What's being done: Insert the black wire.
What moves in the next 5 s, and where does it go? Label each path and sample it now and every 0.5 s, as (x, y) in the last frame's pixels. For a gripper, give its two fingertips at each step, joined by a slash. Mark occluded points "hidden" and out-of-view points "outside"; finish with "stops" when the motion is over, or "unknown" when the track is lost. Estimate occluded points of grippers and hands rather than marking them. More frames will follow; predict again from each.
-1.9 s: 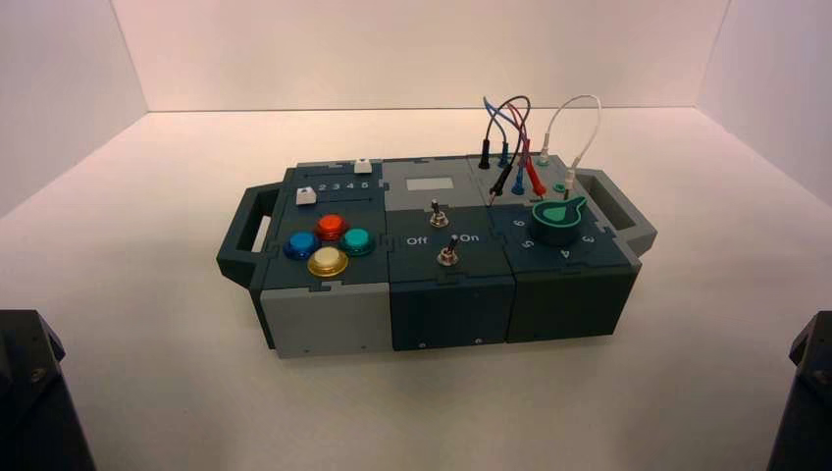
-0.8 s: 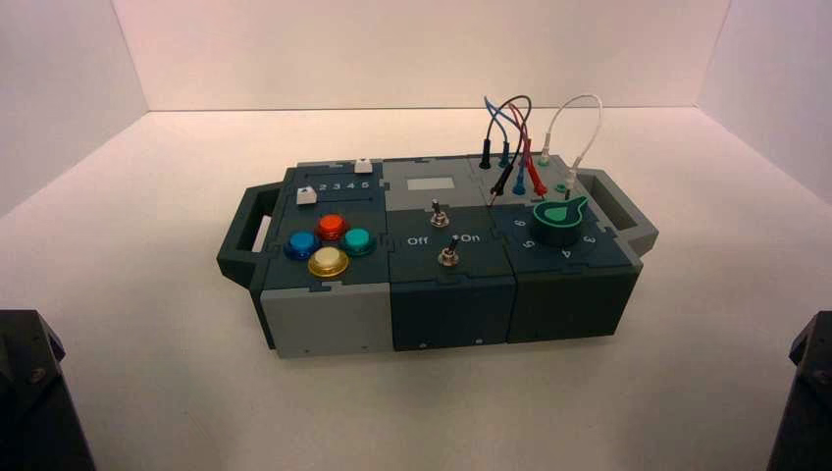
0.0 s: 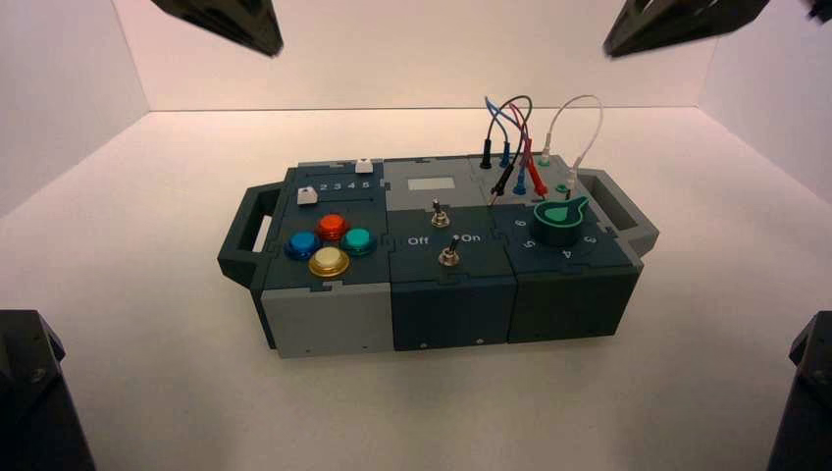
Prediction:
robot's left gripper: (261, 37)/(261, 37) (302, 100)/(302, 100) (308, 109)/(308, 109) (307, 112)/(307, 112) (307, 111)/(307, 111) (306, 111)/(306, 111) (302, 107)/(302, 107) (299, 102)/(299, 102) stops
robot's right gripper: (637, 35)/(638, 36) (534, 116)/(588, 142) (509, 132)/(572, 160) (494, 142)/(556, 167) (482, 152)/(544, 175) (478, 157)/(539, 179) (476, 159)/(536, 180) (478, 176)/(535, 195) (473, 165)/(529, 184) (476, 167)/(527, 184) (494, 172)/(512, 178)

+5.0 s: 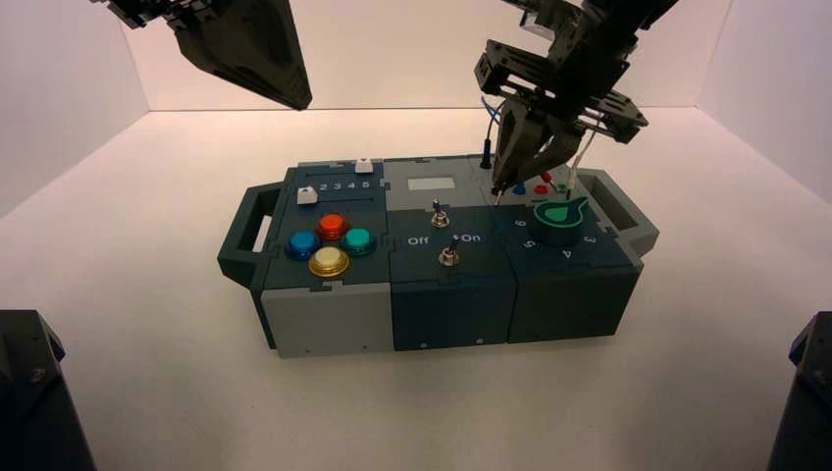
robot's left gripper: (298, 101)/(298, 101) (309, 88)/(309, 88) (316, 90)/(316, 90) (323, 88)/(323, 88) (326, 81)/(326, 81) (325, 82)/(325, 82) (326, 82)/(326, 82) (329, 84)/(329, 84) (330, 88)/(330, 88) stops
robot's right gripper: (494, 172)/(512, 178) (498, 151)/(516, 155) (495, 144)/(512, 146) (488, 151)/(506, 152) (491, 155)/(507, 155) (491, 161)/(508, 161) (490, 166)/(506, 166) (487, 168)/(504, 168) (484, 172)/(500, 171) (487, 178)/(503, 177) (485, 183)/(501, 181)

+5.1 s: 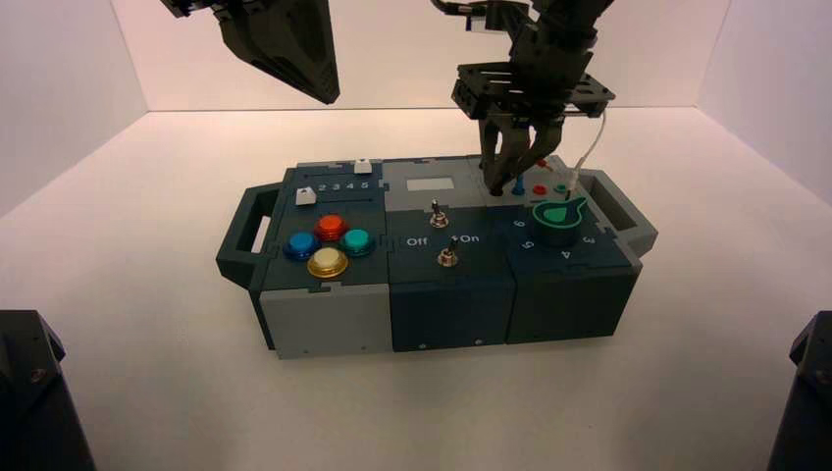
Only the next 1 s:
robot's right gripper: (485, 187)/(501, 185) (485, 191)/(501, 188) (461, 196)/(524, 185)

